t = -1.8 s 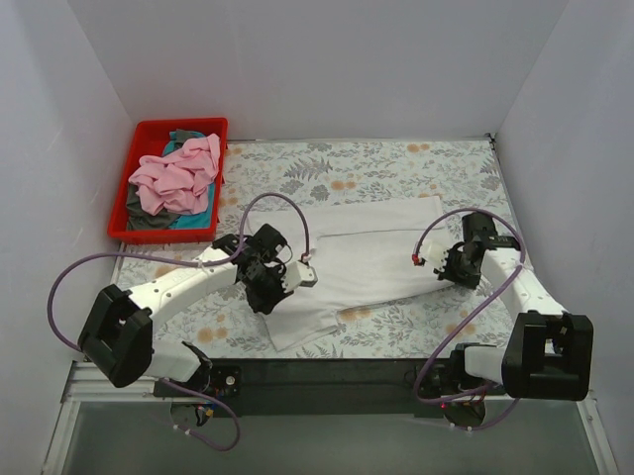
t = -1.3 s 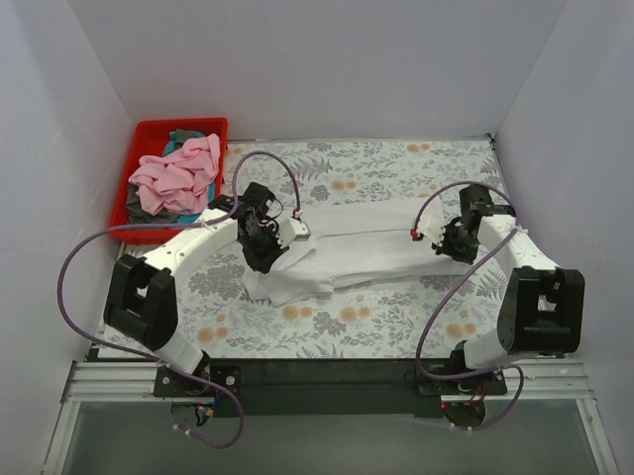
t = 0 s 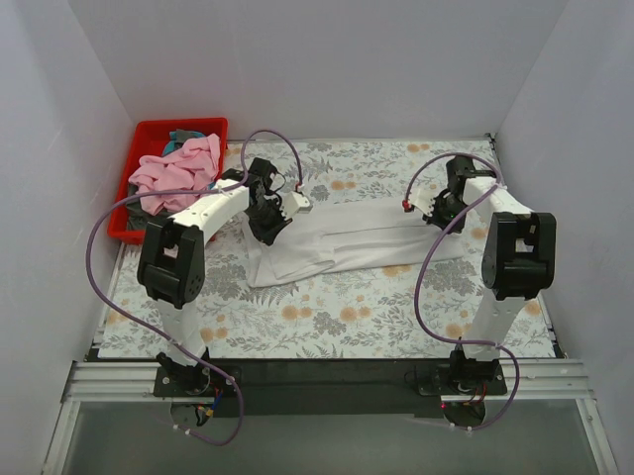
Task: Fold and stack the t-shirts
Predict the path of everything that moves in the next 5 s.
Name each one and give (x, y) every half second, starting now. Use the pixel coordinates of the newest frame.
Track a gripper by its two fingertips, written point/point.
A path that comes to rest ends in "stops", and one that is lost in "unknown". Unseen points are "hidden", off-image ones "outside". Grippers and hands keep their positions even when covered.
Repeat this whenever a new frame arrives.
robot's left gripper: (270, 243)/(271, 245) (268, 241)/(269, 242) (271, 235)/(272, 237) (261, 222)/(271, 235) (247, 252)/(262, 259) (248, 264)/(262, 267) (253, 273)/(257, 274) (250, 277)/(251, 277) (248, 275)/(257, 277) (270, 278)/(282, 278) (272, 277)/(285, 273)
robot's right gripper: (447, 233)/(447, 233) (445, 233)/(445, 233) (445, 238)/(447, 231) (455, 237)/(465, 223) (453, 252)/(466, 245) (453, 257)/(462, 254) (457, 255)/(457, 255) (463, 261)/(463, 261) (462, 273)/(471, 268) (410, 237)/(419, 233) (340, 255)/(350, 252)

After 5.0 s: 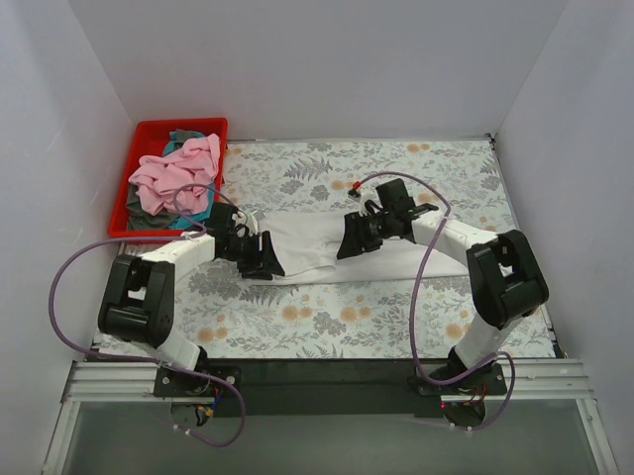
robot's left gripper: (272, 277)/(285, 274) (274, 280)/(285, 275) (276, 277)/(285, 274) (280, 272)/(282, 272) (282, 239)/(284, 239) (280, 219)/(282, 218) (271, 217)/(278, 214) (271, 241)/(279, 239) (267, 251)/(274, 249) (267, 250)/(273, 248) (279, 248)/(286, 249)
robot's right gripper: (338, 255)/(348, 253) (329, 263)/(339, 262) (326, 264)/(330, 264) (325, 261)/(325, 261) (323, 249)/(327, 250) (337, 243)/(346, 244) (399, 239)/(403, 236) (418, 241)/(424, 235) (437, 242)/(438, 240) (444, 241)/(447, 238) (429, 206)/(434, 202)

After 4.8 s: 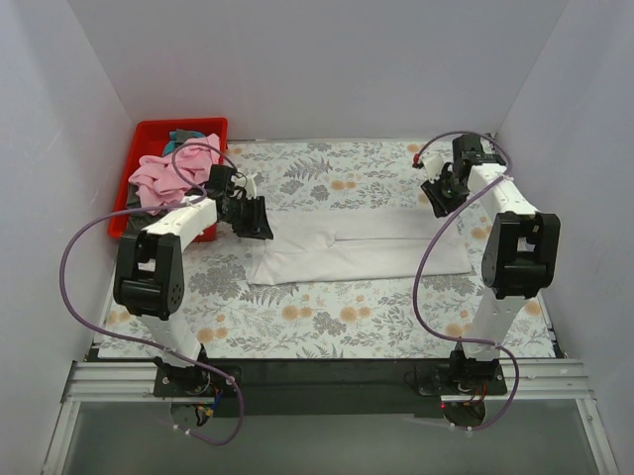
white t-shirt: (357, 245) (357, 241) (357, 237) (345, 236) (340, 242) (332, 261) (329, 249) (329, 240) (331, 231) (334, 220) (330, 215)
robot's left gripper: (266, 238)/(274, 238) (280, 267)/(287, 268) (278, 211)/(283, 212) (285, 194)/(294, 195) (287, 206)/(296, 207) (295, 218)/(303, 219) (302, 197)/(309, 198) (299, 217)/(305, 217) (300, 230)/(305, 230) (300, 211)/(305, 211) (289, 193)/(307, 194)
robot's right gripper: (436, 216)/(442, 211) (425, 224)/(429, 221) (419, 270)/(423, 266) (398, 265)/(401, 262) (385, 292)/(386, 289) (359, 325)/(360, 321) (366, 230)/(369, 227) (355, 227)/(356, 227) (358, 229)/(358, 229) (361, 210)/(361, 210) (355, 192)/(365, 184)

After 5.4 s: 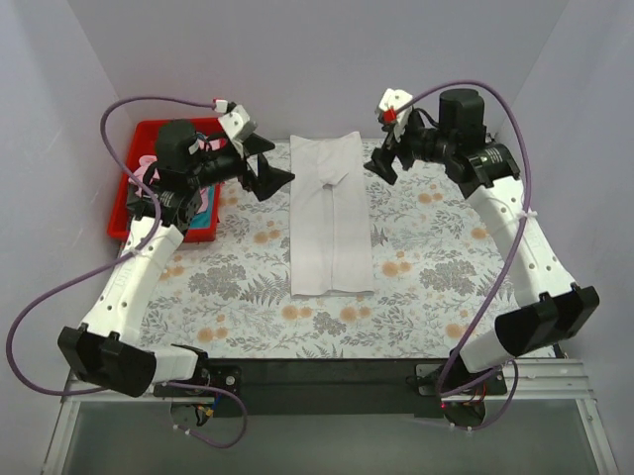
white t-shirt: (330, 215) (330, 215) (330, 215) (330, 215) (329, 219) (329, 230) (329, 225) (328, 220) (327, 215) stops
robot's left gripper: (276, 147)/(297, 175) (293, 283)/(299, 304) (300, 283)/(302, 299) (305, 288)/(306, 296) (305, 294)/(305, 296) (302, 303)/(302, 306) (304, 243)/(304, 245) (302, 217)/(302, 219) (300, 214)/(301, 216) (289, 195)/(294, 204) (298, 238)/(304, 239)
robot's right gripper: (363, 164)/(380, 131) (361, 303)/(357, 276) (358, 297)/(356, 284) (355, 293)/(354, 287) (355, 291)/(355, 291) (352, 307)/(352, 307) (353, 256)/(353, 256) (350, 225)/(350, 225) (348, 224)/(348, 224) (349, 202)/(351, 190) (328, 239)/(330, 235)

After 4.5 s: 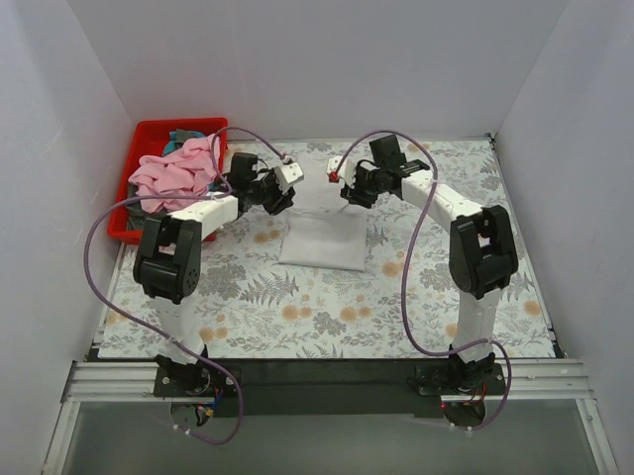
white t-shirt: (327, 213) (327, 213) (327, 213) (327, 213) (327, 213) (327, 213) (327, 211) (329, 199) (334, 225) (332, 247) (327, 262)
robot's left gripper: (289, 195)/(294, 204) (298, 238)/(304, 239) (298, 267)/(303, 264) (295, 251)/(301, 249) (284, 246)/(287, 258) (291, 257)/(291, 270) (291, 260)/(291, 263) (296, 236)/(296, 238) (299, 251)/(299, 253) (301, 289)/(300, 292) (296, 249)/(296, 251)
robot's right gripper: (349, 202)/(351, 190) (328, 239)/(330, 235) (340, 270)/(342, 270) (347, 262)/(349, 261) (355, 254)/(358, 247) (357, 273)/(359, 264) (357, 265)/(358, 264) (363, 243)/(363, 243) (369, 251)/(369, 251) (377, 301)/(377, 301) (363, 253)/(363, 253)

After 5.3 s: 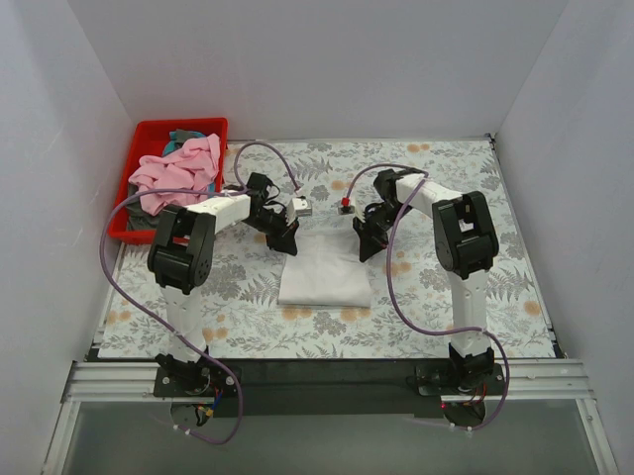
white t-shirt: (325, 270) (323, 310) (324, 320) (324, 321) (324, 321) (324, 320) (326, 315) (328, 312) stops
robot's left gripper: (297, 253)/(297, 254) (292, 281)/(293, 286) (318, 285)/(316, 296) (326, 293)/(323, 305) (327, 304)/(326, 309) (329, 297)/(328, 299) (337, 277)/(337, 280) (339, 268)/(339, 270) (332, 272)/(332, 274) (333, 270)/(333, 272) (335, 267)/(335, 271)
robot's right gripper: (360, 261)/(360, 261) (367, 316)/(367, 308) (348, 269)/(349, 268) (332, 273)/(332, 273) (329, 287)/(330, 287) (330, 292)/(330, 292) (329, 296)/(329, 296) (330, 298)/(330, 298) (329, 289)/(329, 289) stops

